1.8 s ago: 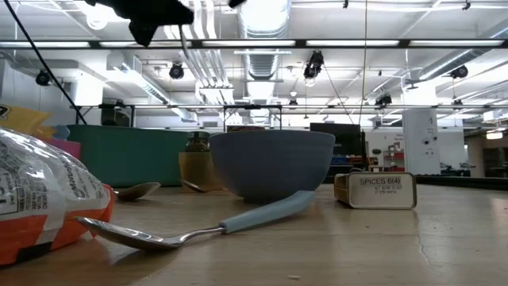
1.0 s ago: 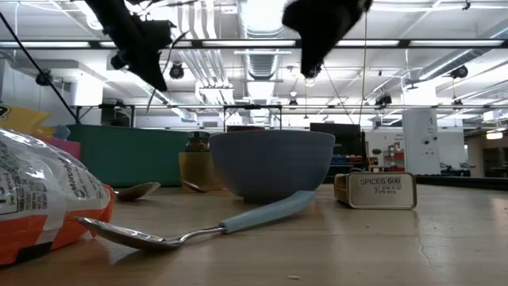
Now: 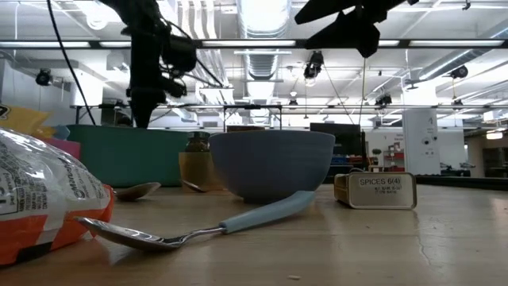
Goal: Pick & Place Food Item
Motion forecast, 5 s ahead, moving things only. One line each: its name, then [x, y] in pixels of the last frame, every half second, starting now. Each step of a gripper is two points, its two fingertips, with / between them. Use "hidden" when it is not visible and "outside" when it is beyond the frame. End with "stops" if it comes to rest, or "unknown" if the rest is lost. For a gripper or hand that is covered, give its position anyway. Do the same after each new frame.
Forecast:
robot's left gripper: [142, 133]/[142, 133] [127, 153]/[127, 153] [112, 159]/[111, 159] [113, 164]/[113, 164] [116, 165]/[115, 165] [120, 166]/[119, 166] [120, 166]/[119, 166] [122, 165]/[119, 165] [122, 165]/[117, 165] [123, 158]/[118, 158] [127, 141]/[123, 140]

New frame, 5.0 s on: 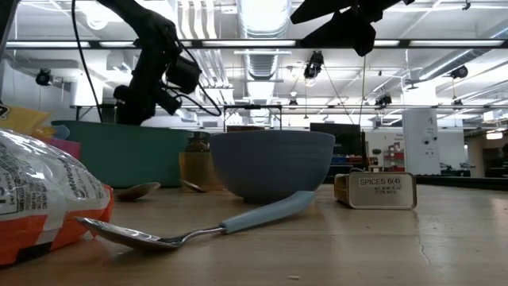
spoon with yellow-orange handle: [111, 191] [111, 191] [111, 191] [111, 191] [111, 191] [111, 191] [111, 191] [111, 191] [113, 191] [115, 191] [128, 165]
robot's left gripper: [127, 141]/[123, 140] [137, 136]/[135, 135] [153, 136]/[152, 134] [145, 126]/[144, 123] [141, 87]/[138, 82] [146, 82]/[135, 79] [133, 142]/[107, 141] [127, 182]/[94, 186] [115, 195]/[83, 201] [110, 199]/[107, 199] [129, 173]/[127, 174]
robot's right gripper: [291, 22]/[300, 45] [291, 22]/[300, 45] [291, 22]/[300, 45] [292, 21]/[299, 44] [291, 21]/[299, 44] [291, 19]/[299, 43] [291, 20]/[299, 43] [291, 20]/[299, 43] [291, 20]/[299, 44] [291, 8]/[298, 34] [292, 8]/[298, 33]

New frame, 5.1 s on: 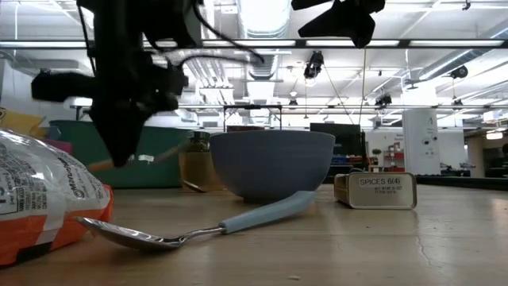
spoon with yellow-orange handle: [131, 159] [116, 121] [169, 188] stops
robot's left gripper: [127, 163]/[125, 164] [137, 83]/[137, 83] [149, 60]/[149, 60] [148, 76]/[148, 76] [159, 115]/[158, 115] [163, 100]/[166, 88] [184, 96]/[185, 85] [176, 101]/[174, 91] [195, 74]/[188, 66] stops
robot's right gripper: [292, 8]/[298, 33] [292, 7]/[298, 32] [293, 8]/[299, 33] [293, 8]/[299, 34] [293, 8]/[299, 34] [293, 9]/[299, 34] [306, 39]/[319, 66] [332, 44]/[350, 77] [323, 30]/[343, 68] [323, 28]/[345, 66] [308, 50]/[333, 84]

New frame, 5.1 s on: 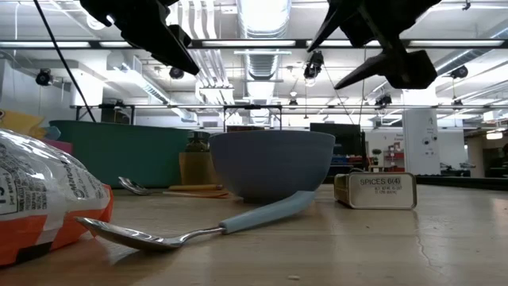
robot's left gripper: [197, 72]/[188, 65] [196, 72]/[187, 66] [196, 73]/[187, 67] [193, 76]/[184, 70] [193, 76]/[184, 70] [193, 76]/[184, 70] [192, 79]/[183, 73] [190, 81]/[181, 75] [195, 77]/[186, 70] stops
robot's right gripper: [309, 52]/[334, 87] [331, 37]/[355, 71] [365, 10]/[399, 33] [501, 58]/outside outside outside [494, 93]/outside outside outside outside outside

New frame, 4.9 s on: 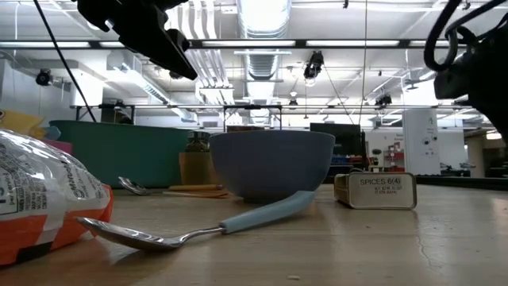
red and white spice tin: hidden hidden [504, 182] [481, 162] [395, 87] [316, 29] [290, 32] [278, 28] [273, 25] [263, 22] [247, 18]
robot's left gripper: [195, 77]/[186, 71] [195, 77]/[186, 71] [194, 77]/[186, 70] [214, 52]/[210, 41] [222, 21]/outside [229, 7]/outside [248, 31]/outside [259, 37]/outside [274, 37]/outside [268, 30]/[270, 1] [250, 24]/outside
robot's right gripper: outside outside outside outside [369, 93]/[386, 81] [314, 56]/[325, 38] [290, 54]/[300, 33] [279, 48]/[290, 26] [275, 45]/[286, 24] [269, 46]/[287, 19] [270, 40]/[287, 18]

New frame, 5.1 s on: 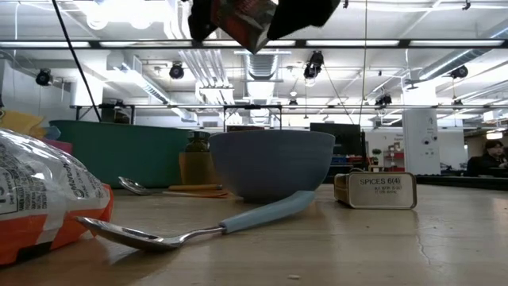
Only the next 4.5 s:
red and white spice tin: [244, 17] [236, 13] [236, 55] [239, 94] [246, 119] [241, 136] [241, 144] [242, 145] [242, 146] hidden
robot's left gripper: [245, 21]/outside [234, 16]/outside [225, 57]/[228, 49] [241, 91]/[242, 88] [247, 118]/[247, 117] [242, 137]/[239, 136] [242, 146]/[237, 145] [244, 147]/[240, 145] [239, 154]/[233, 151] [239, 154]/[233, 151]
robot's right gripper: [272, 36]/[288, 16] [311, 12]/[325, 9] [344, 8]/[345, 8] [372, 10]/[376, 12] [388, 11]/[392, 13] [390, 18]/[394, 20] [389, 19]/[393, 20] stops

